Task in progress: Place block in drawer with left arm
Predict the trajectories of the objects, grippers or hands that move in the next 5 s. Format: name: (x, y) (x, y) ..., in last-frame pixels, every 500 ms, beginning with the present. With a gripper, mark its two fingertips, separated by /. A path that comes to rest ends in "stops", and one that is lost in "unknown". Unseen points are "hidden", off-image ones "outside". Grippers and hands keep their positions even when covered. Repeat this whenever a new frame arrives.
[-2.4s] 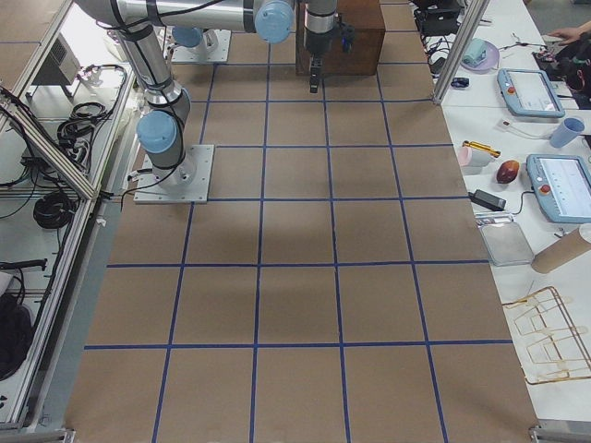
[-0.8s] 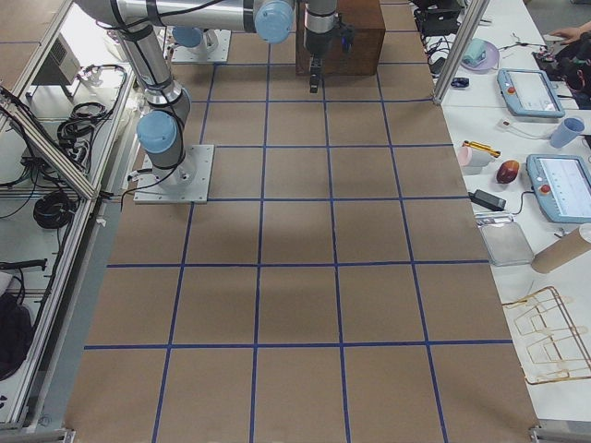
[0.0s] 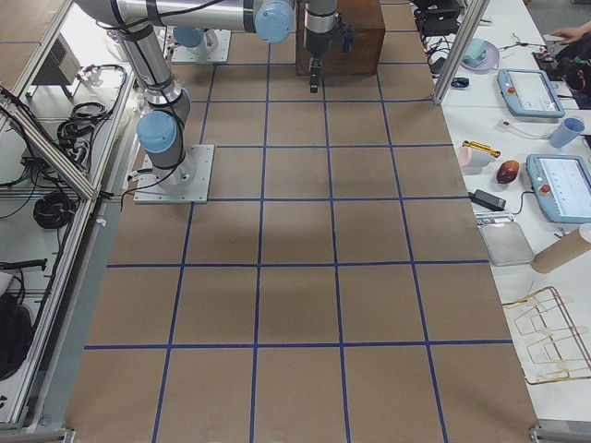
robot's left gripper: outside outside outside outside outside (322, 1)/(323, 4) (322, 6)/(323, 8) stops

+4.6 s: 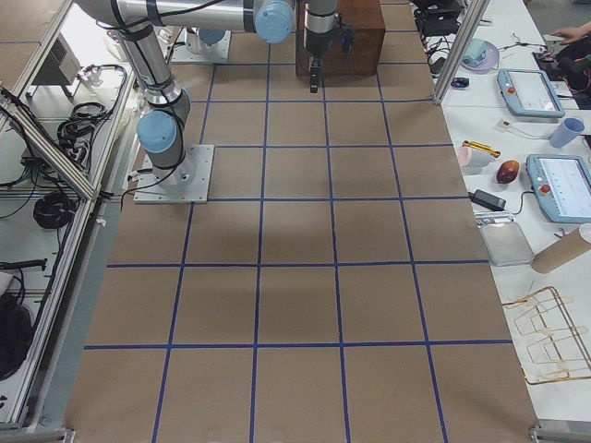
robot's left gripper: (320, 10)/(323, 12) (320, 10)/(323, 12) (322, 8)/(325, 10) (323, 5)/(325, 7) (324, 1)/(326, 4) outside/(326, 1) outside outside stops

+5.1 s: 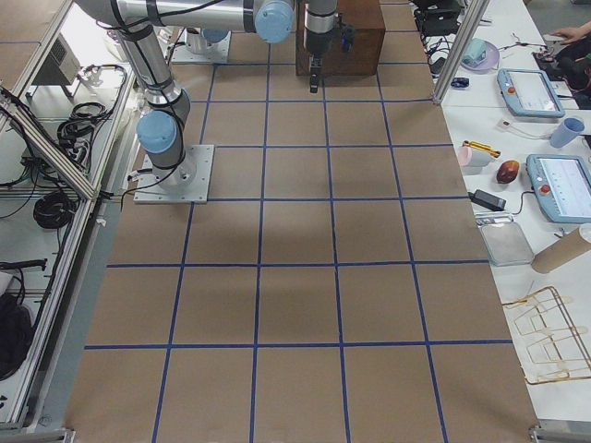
robot's left gripper: outside outside outside outside outside outside outside outside outside stops

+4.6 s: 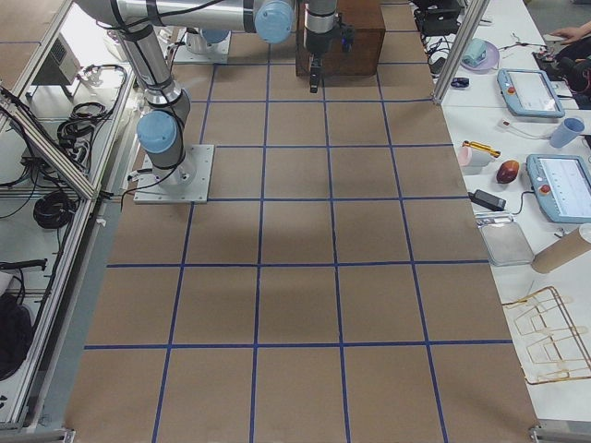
robot's left gripper: outside/(349, 2) outside/(349, 0) outside outside outside outside outside outside/(322, 0) outside/(323, 1) outside outside

